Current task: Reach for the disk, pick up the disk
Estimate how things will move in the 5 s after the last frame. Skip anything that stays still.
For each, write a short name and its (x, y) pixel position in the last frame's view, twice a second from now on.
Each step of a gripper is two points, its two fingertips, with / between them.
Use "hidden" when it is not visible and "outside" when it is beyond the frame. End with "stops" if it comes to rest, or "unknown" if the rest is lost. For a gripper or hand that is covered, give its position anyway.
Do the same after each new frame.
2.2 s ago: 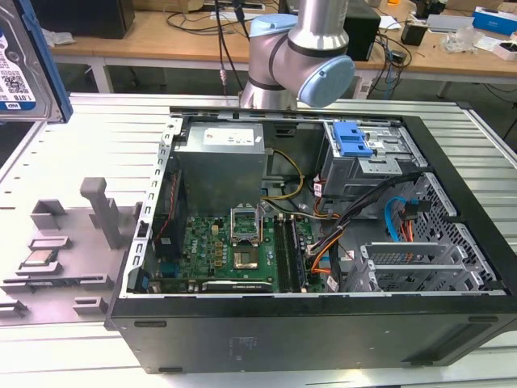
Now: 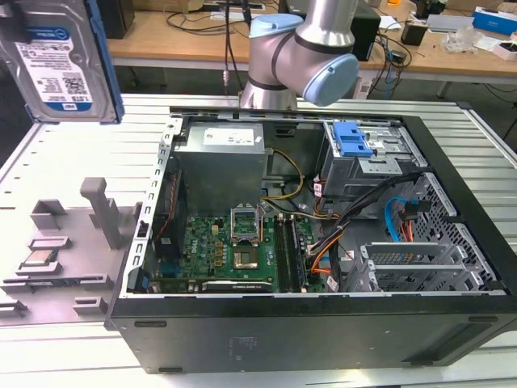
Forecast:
hard disk in blue caddy: (57, 61) (80, 61) (103, 62) (127, 62) (157, 63) (183, 63) (205, 64) (223, 64) (240, 65) (265, 65) (288, 66)
gripper: (32, 42)/(21, 52) (71, 42)/(63, 52) (89, 42)/(82, 52) (112, 42)/(106, 52) (137, 42)/(132, 52) (164, 42)/(161, 52) (182, 42)/(180, 52) (201, 42)/(199, 52) (221, 42)/(221, 52) (245, 42)/(246, 52) (270, 42)/(272, 52)

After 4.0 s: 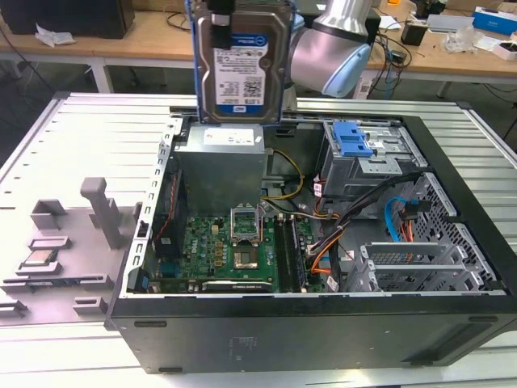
hard disk in blue caddy: (240, 65) (265, 65) (288, 66) (311, 66) (324, 67) (329, 68) (331, 69) (332, 72) (333, 74) (334, 77) (335, 79)
gripper: (221, 42)/(221, 52) (245, 42)/(246, 52) (270, 42)/(272, 52) (296, 42)/(299, 52) (311, 43)/(315, 52) (312, 43)/(316, 52) (313, 44)/(317, 54) (314, 47)/(318, 57) (315, 49)/(320, 60) (316, 52)/(321, 63) (317, 54)/(322, 65)

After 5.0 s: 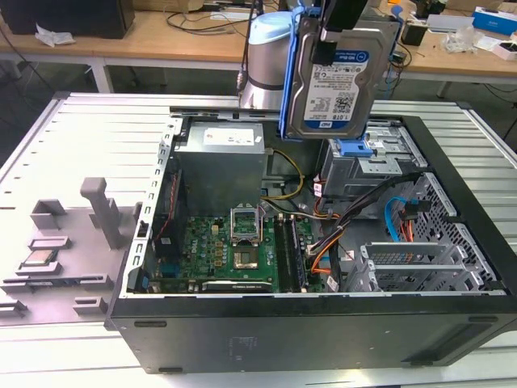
hard disk in blue caddy: (335, 79) (336, 81) (338, 84) (339, 86) (340, 88) (342, 91) (344, 94) (345, 97) (347, 100) (349, 104) (351, 109)
gripper: (317, 54)/(322, 65) (318, 56)/(323, 67) (319, 58)/(324, 69) (320, 60)/(325, 71) (321, 62)/(326, 74) (322, 65)/(327, 77) (323, 68)/(329, 80) (324, 71)/(330, 84) (326, 74)/(331, 87) (327, 78)/(333, 91) (329, 83)/(336, 97)

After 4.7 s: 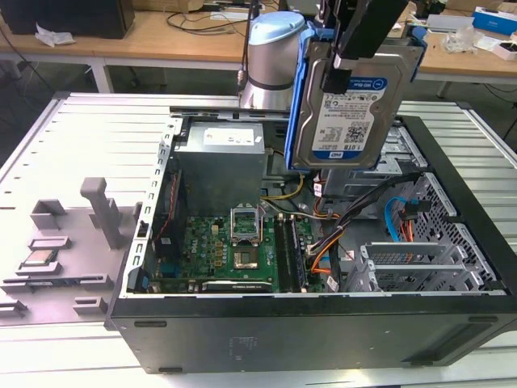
hard disk in blue caddy: (350, 106) (352, 112) (355, 117) (358, 122) (360, 127) (362, 132) (364, 136) (366, 143) (370, 150) (374, 157) (377, 164)
gripper: (328, 80)/(334, 94) (330, 85)/(336, 99) (333, 91)/(339, 107) (335, 96)/(341, 111) (336, 99)/(343, 115) (338, 103)/(345, 119) (340, 109)/(348, 126) (343, 115)/(351, 134) (346, 123)/(354, 143) (348, 128)/(357, 149) (350, 134)/(359, 155)

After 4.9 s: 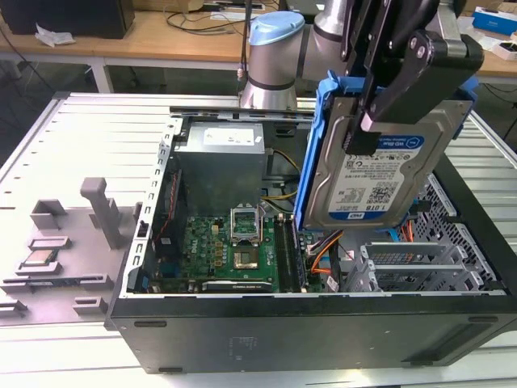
hard disk in blue caddy: (376, 162) (380, 169) (383, 174) (390, 176) (396, 179) (403, 180) (411, 180) (417, 181) (423, 182) (430, 183) (433, 185)
gripper: (350, 133)/(359, 154) (352, 139)/(362, 161) (354, 144)/(363, 167) (359, 148)/(369, 170) (368, 149)/(378, 172) (377, 150)/(388, 173) (383, 151)/(394, 174) (388, 152)/(400, 174) (395, 153)/(407, 176) (403, 155)/(415, 177) (407, 156)/(419, 178)

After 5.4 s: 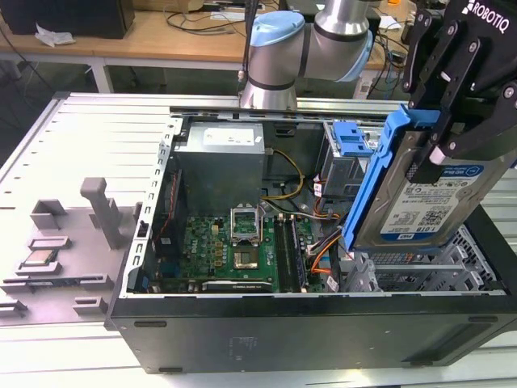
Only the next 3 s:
hard disk in blue caddy: (435, 187) (438, 188) (438, 192) (437, 196) (439, 200) (445, 203) (451, 205)
gripper: (409, 158)/(422, 180) (412, 160)/(425, 182) (413, 163)/(425, 185) (412, 168)/(424, 190) (414, 174)/(426, 196) (422, 178)/(435, 200) (430, 179)/(443, 201)

